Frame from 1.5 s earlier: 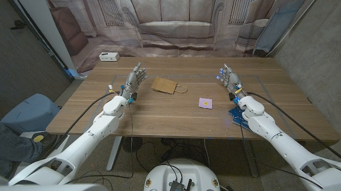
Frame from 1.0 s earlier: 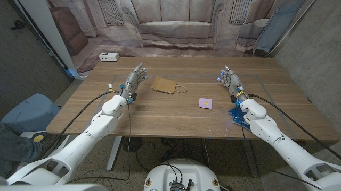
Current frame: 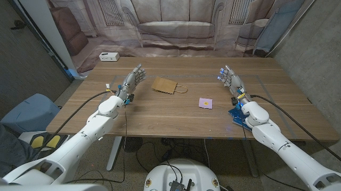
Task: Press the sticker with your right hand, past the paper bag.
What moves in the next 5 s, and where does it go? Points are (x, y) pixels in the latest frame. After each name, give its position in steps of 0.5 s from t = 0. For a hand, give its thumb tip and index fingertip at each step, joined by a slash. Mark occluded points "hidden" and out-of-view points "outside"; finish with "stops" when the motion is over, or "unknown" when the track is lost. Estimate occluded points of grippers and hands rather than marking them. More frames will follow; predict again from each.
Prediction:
right robot hand: (226, 65)/(222, 70) (227, 66)/(222, 70) (228, 67)/(223, 70) (229, 70)/(224, 71) (229, 73)/(224, 74) (228, 76)/(225, 76) (227, 80)/(225, 78) (223, 83)/(224, 78) (218, 85)/(222, 78) (214, 88)/(220, 78) (211, 92)/(219, 79)

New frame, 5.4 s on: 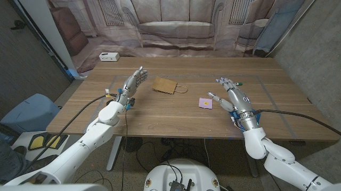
right robot hand: (208, 93)/(216, 80) (206, 93)/(213, 82) (204, 95)/(210, 84) (202, 96)/(207, 86) (200, 97)/(205, 89) (199, 98)/(204, 91) (198, 100)/(203, 94) (198, 102)/(202, 96) (199, 104)/(202, 97) (198, 105)/(204, 98) (199, 106)/(205, 100)

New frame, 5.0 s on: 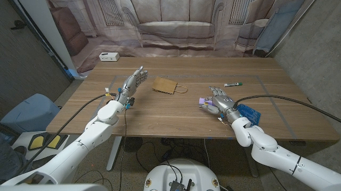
robot's right hand: (201, 101) (201, 103) (202, 104) (203, 105) (203, 107) (202, 108) (202, 109) (202, 109) (202, 107) (202, 106) (202, 104)

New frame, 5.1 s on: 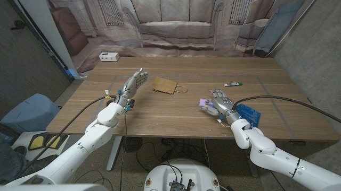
right robot hand: (201, 107)/(205, 102) (200, 107)/(204, 98) (200, 105)/(206, 89) (200, 102)/(207, 86) (200, 100)/(208, 84) (201, 97)/(209, 82) (203, 94)/(210, 79) (204, 89)/(210, 78) (206, 84)/(211, 77) (210, 80)/(213, 75) (214, 78)/(215, 74)

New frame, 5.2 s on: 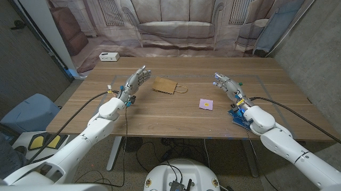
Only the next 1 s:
right robot hand: (215, 76)/(216, 74) (222, 72)/(220, 72) (229, 67)/(223, 70)

